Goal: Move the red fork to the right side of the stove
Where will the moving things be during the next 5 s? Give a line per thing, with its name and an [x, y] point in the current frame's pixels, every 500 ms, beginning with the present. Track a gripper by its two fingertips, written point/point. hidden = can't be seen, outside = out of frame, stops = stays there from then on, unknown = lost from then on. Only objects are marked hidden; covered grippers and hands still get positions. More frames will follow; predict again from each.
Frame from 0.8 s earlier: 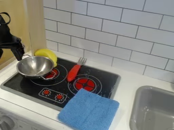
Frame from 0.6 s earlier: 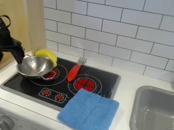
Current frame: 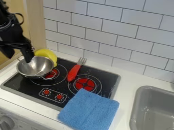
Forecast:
red-handled fork: [76, 70] [76, 70] [76, 70] [76, 70] [76, 70] [76, 70] [76, 70] [76, 70] [75, 71] [80, 72] [97, 67]
black robot gripper: [10, 58]/[28, 62] [26, 48]/[43, 53] [44, 51]/[61, 56] [61, 54]/[78, 59] [67, 60]/[83, 64] [69, 65]/[86, 70] [72, 69]/[85, 73] [74, 70]/[82, 72] [73, 70]/[81, 72] [78, 72]/[86, 74] [94, 67]/[102, 69]

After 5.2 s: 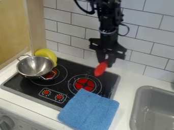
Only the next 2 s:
red-handled fork: [104, 65] [118, 74] [123, 84] [123, 87] [124, 87]
black robot gripper: [102, 64]/[110, 67] [115, 74]/[124, 77] [120, 84]/[129, 88] [119, 85]/[131, 90] [117, 83]/[135, 90]

